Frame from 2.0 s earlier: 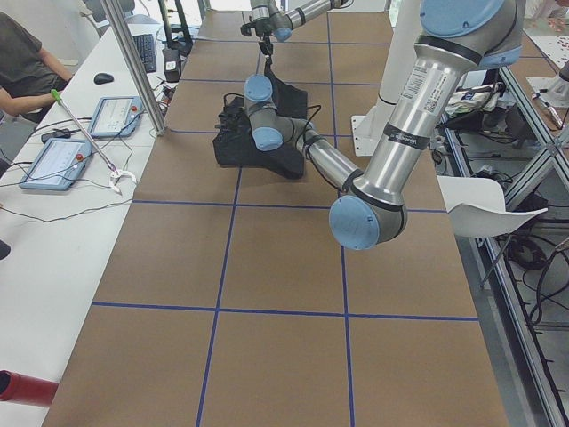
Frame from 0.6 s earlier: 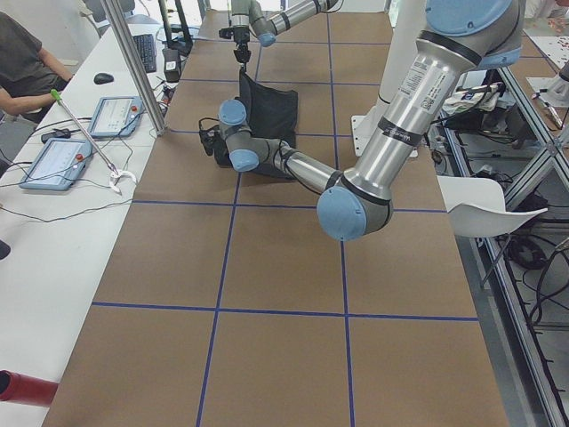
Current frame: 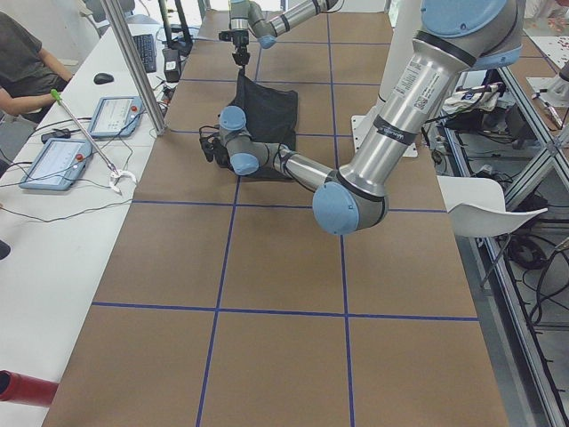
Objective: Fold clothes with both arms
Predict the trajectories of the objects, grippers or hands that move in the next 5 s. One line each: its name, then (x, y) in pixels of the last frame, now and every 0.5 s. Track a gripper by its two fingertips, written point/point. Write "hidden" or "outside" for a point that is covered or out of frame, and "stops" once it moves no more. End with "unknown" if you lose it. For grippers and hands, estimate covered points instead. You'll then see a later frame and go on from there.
robot's left gripper: (229, 161)/(229, 160) (229, 162)/(228, 161) (226, 155)/(226, 154) (223, 152)/(223, 152) (220, 153)/(220, 152) (220, 155)/(220, 155) (221, 156)/(220, 156) (221, 154)/(221, 153) (221, 153)/(220, 151) (223, 159)/(216, 141) (221, 157)/(213, 136)
robot's right gripper: (244, 74)/(244, 74) (242, 75)/(242, 75) (239, 74)/(239, 74) (237, 73)/(237, 73) (234, 70)/(235, 70) (235, 70)/(235, 70) (235, 71)/(236, 71) (235, 71)/(235, 71) (235, 72)/(236, 72) (231, 69)/(240, 69) (239, 69)/(249, 69)

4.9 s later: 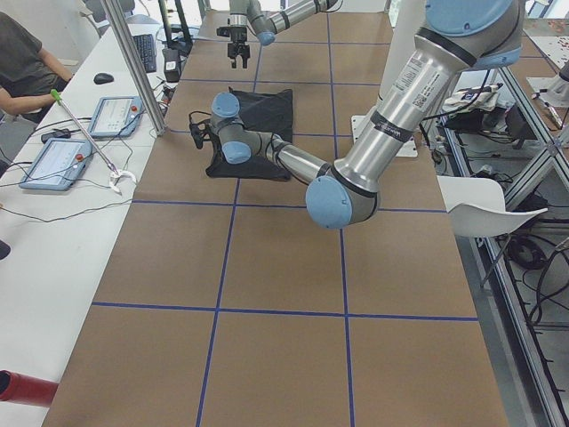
black garment: (254, 133) (254, 133) (254, 133) (255, 133) (257, 133) (259, 132) (267, 131) (280, 131) (293, 131) stops
robot's left gripper: (221, 158)/(214, 137) (221, 148)/(214, 127) (224, 135)/(217, 114) (227, 130)/(221, 108) (228, 131)/(221, 109) (227, 133)/(220, 111) (228, 138)/(220, 116) (228, 144)/(220, 122) (229, 145)/(221, 124) (237, 151)/(229, 130) (257, 168)/(250, 149)
robot's right gripper: (236, 68)/(246, 68) (255, 78)/(266, 77) (273, 86)/(284, 83) (283, 91)/(293, 88) (286, 93)/(292, 91) (294, 88)/(294, 88) (322, 88)/(323, 88) (349, 96)/(349, 96) (352, 95)/(354, 94) (330, 84)/(334, 83) (305, 71)/(311, 72)

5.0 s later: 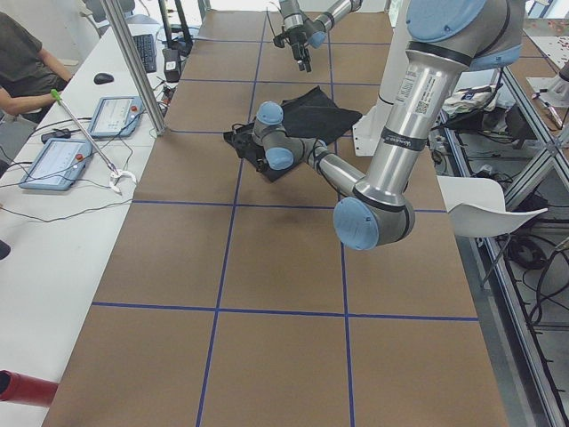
black garment: (294, 131) (294, 131) (294, 131) (294, 131) (294, 131) (294, 130) (290, 131) (286, 131) (277, 133) (268, 134) (267, 135)
robot's left gripper: (258, 170)/(251, 151) (265, 180)/(257, 161) (272, 182)/(265, 164) (275, 182)/(268, 166) (273, 179)/(270, 170) (272, 173)/(271, 173) (264, 176)/(264, 175) (243, 166)/(243, 166) (221, 153)/(221, 153) (208, 145)/(208, 145) (204, 141)/(204, 140)
robot's right gripper: (304, 70)/(310, 71) (298, 67)/(305, 69) (297, 67)/(303, 69) (296, 66)/(302, 68) (295, 66)/(302, 69) (295, 67)/(302, 69) (294, 67)/(301, 69) (288, 65)/(296, 67) (283, 61)/(291, 64) stops

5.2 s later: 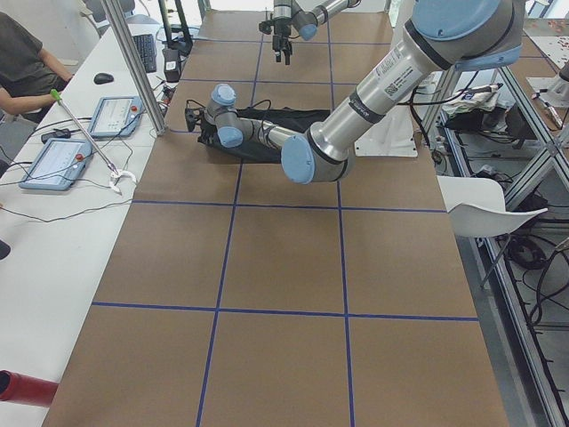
robot's left gripper: (203, 140)/(203, 140) (202, 132)/(200, 116) (208, 136)/(207, 115) (216, 146)/(216, 124) (223, 153)/(224, 132) (227, 158)/(227, 137) stops
robot's right gripper: (280, 62)/(288, 64) (281, 63)/(288, 66) (283, 71)/(286, 73) (282, 78)/(282, 78) (294, 90)/(292, 83) (310, 101)/(305, 90) (317, 108)/(310, 96) (317, 113)/(311, 100) (317, 116)/(311, 103) (314, 114)/(308, 101) (312, 111)/(306, 98)

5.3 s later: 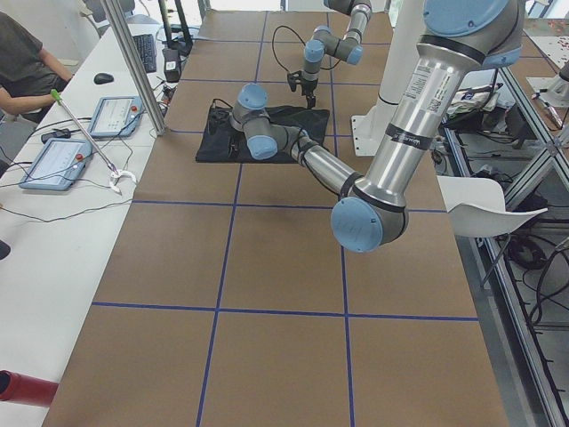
robot's right gripper: (310, 108)/(305, 95) (306, 102)/(301, 89) (300, 97)/(295, 85) (291, 109)/(286, 96) (286, 114)/(282, 101) (288, 114)/(284, 100) (289, 112)/(285, 99) (286, 105)/(282, 91) (287, 100)/(282, 87) (283, 97)/(279, 85) (276, 104)/(271, 91)

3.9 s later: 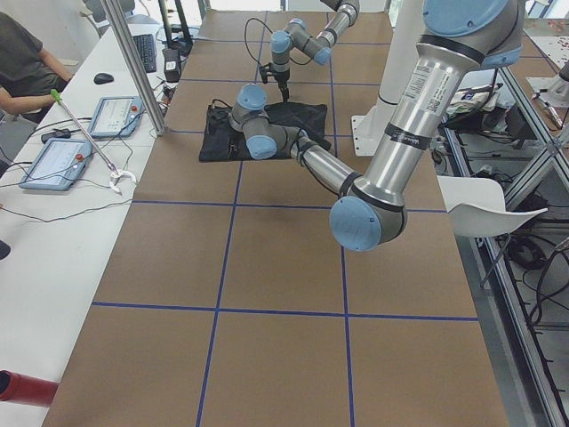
robot's right gripper: (286, 101)/(282, 88) (284, 98)/(280, 85) (278, 101)/(273, 89) (270, 108)/(265, 94) (267, 111)/(262, 97) (263, 110)/(258, 96) (261, 106)/(255, 92) (260, 101)/(255, 87) (256, 94)/(251, 81) (253, 97)/(248, 85) (248, 103)/(243, 91)

